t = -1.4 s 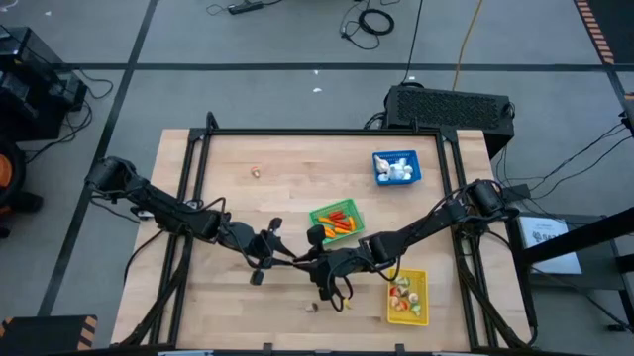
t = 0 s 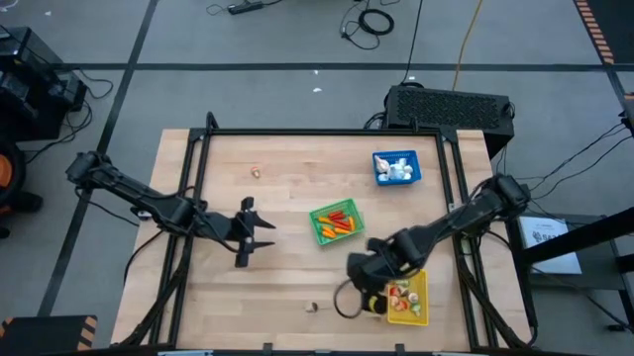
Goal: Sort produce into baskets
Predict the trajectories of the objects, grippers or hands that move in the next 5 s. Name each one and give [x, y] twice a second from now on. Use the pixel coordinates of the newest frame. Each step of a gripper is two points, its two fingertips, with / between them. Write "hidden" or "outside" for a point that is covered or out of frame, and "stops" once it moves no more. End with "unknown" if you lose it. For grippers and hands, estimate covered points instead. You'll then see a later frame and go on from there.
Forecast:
robot's left gripper: [276, 228]/[275, 243] [276, 228]/[275, 243] [276, 228]/[275, 243] [265, 213]/[268, 227] [241, 195]/[250, 204] [230, 191]/[240, 199] [222, 185]/[232, 192] [222, 183]/[232, 190] [226, 183]/[237, 190] [224, 179]/[235, 186] [228, 174]/[239, 182]
robot's right gripper: [363, 285]/[363, 285] [405, 298]/[405, 298] [405, 293]/[406, 289] [396, 301]/[398, 293] [357, 288]/[359, 282] [287, 195]/[289, 192] [261, 177]/[264, 175] [255, 170]/[261, 166] [253, 177]/[260, 172] [253, 177]/[260, 172] [259, 179]/[263, 176]

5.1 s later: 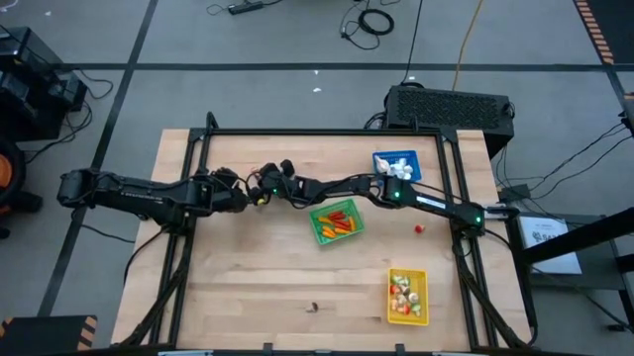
tan toy mushroom: [256, 172] hidden hidden hidden hidden hidden hidden [414, 289] stops
robot's left gripper: [228, 174]/[239, 181] [227, 173]/[238, 181] [225, 172]/[236, 180] [227, 172]/[237, 180] [229, 175]/[239, 183] [242, 181]/[251, 188] stops
robot's right gripper: [260, 179]/[263, 176] [259, 177]/[259, 177] [275, 168]/[275, 168] [329, 193]/[329, 193] [363, 276]/[363, 276] [414, 297]/[414, 297] [413, 301]/[417, 294] [383, 250]/[385, 245] [372, 210]/[372, 210] [365, 211]/[365, 211] [361, 222]/[361, 222]

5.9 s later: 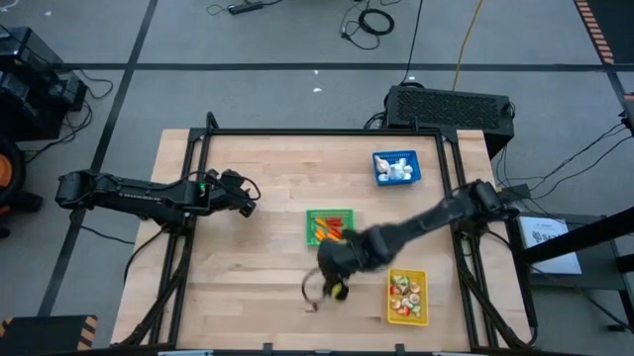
dark brown toy mushroom: [312, 308] hidden hidden hidden hidden hidden hidden hidden hidden [405, 290] [405, 290]
robot's right gripper: [333, 266]/[333, 266] [306, 319]/[305, 313] [307, 321]/[301, 301] [312, 321]/[306, 303] [316, 313]/[314, 305] [360, 296]/[360, 289] [395, 300]/[395, 293] [413, 288]/[414, 280] [410, 295]/[411, 281] [414, 247]/[423, 238] [415, 232]/[424, 226]

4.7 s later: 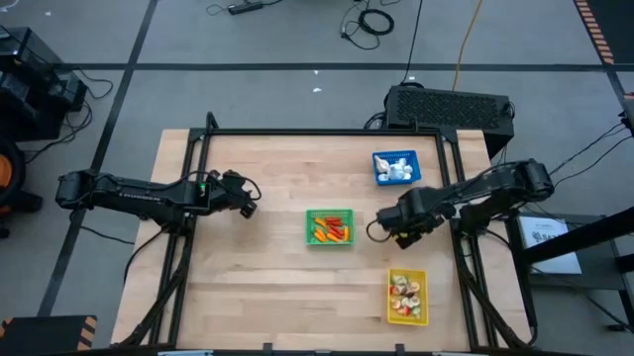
red toy mushroom: hidden [420, 228] [421, 229] [413, 231] [400, 234] hidden hidden hidden [395, 297] stops
robot's left gripper: [242, 183]/[252, 191] [242, 182]/[252, 190] [242, 182]/[251, 190] [242, 182]/[251, 190] [241, 182]/[251, 190] [242, 184]/[251, 192] [243, 183]/[252, 192] [271, 180]/[277, 190] [281, 185]/[283, 199] [261, 172]/[264, 187] [256, 174]/[259, 188]
robot's right gripper: [421, 234]/[431, 227] [412, 230]/[421, 224] [418, 232]/[427, 226] [422, 234]/[423, 232] [387, 254]/[389, 252] [405, 290]/[409, 288] [405, 294]/[415, 288] [372, 266]/[377, 254] [376, 230]/[379, 217] [392, 200]/[393, 196] [388, 202]/[389, 202]

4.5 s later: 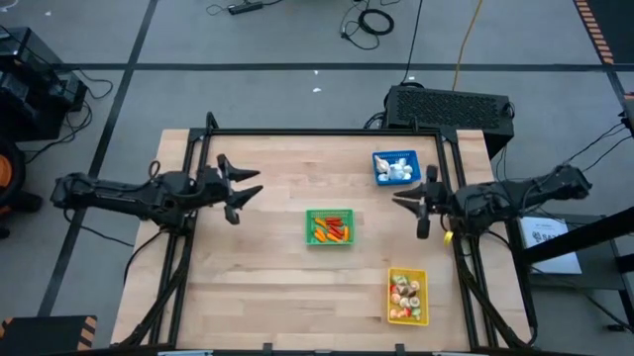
robot's right gripper: [392, 200]/[393, 196] [388, 202]/[389, 202] [395, 199]/[395, 199] [399, 197]/[399, 197] [399, 199]/[399, 199] [395, 211]/[395, 211] [393, 202]/[393, 202] stops

